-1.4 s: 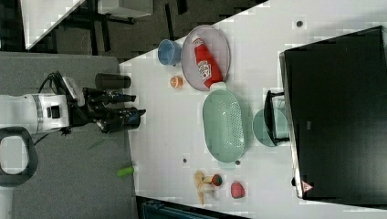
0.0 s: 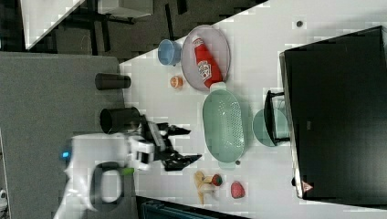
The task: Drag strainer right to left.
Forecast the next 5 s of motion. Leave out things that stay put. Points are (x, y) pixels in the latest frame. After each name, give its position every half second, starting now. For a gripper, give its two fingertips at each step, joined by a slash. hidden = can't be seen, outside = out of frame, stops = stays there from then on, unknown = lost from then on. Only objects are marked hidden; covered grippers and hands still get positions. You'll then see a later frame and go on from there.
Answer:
green oval strainer: (225, 126) (225, 126) (224, 126) (221, 126) (218, 126) (204, 131) (191, 135) (182, 134) (173, 136) (165, 137) (162, 138)
black two-finger gripper: (190, 131)/(202, 155) (211, 123)/(219, 147) (222, 118)/(227, 142) (218, 119)/(223, 142) (214, 120)/(218, 143) (203, 124)/(206, 146) (192, 126)/(195, 147) (182, 125)/(184, 145) (173, 126)/(175, 146) (165, 128)/(167, 147) (161, 128)/(164, 147)

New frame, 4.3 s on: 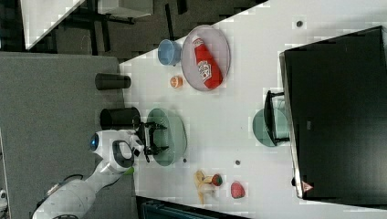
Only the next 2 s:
black two-finger gripper: (167, 128)/(169, 147) (163, 128)/(165, 147) (157, 127)/(160, 146) (128, 113)/(133, 137) (114, 105)/(119, 132)

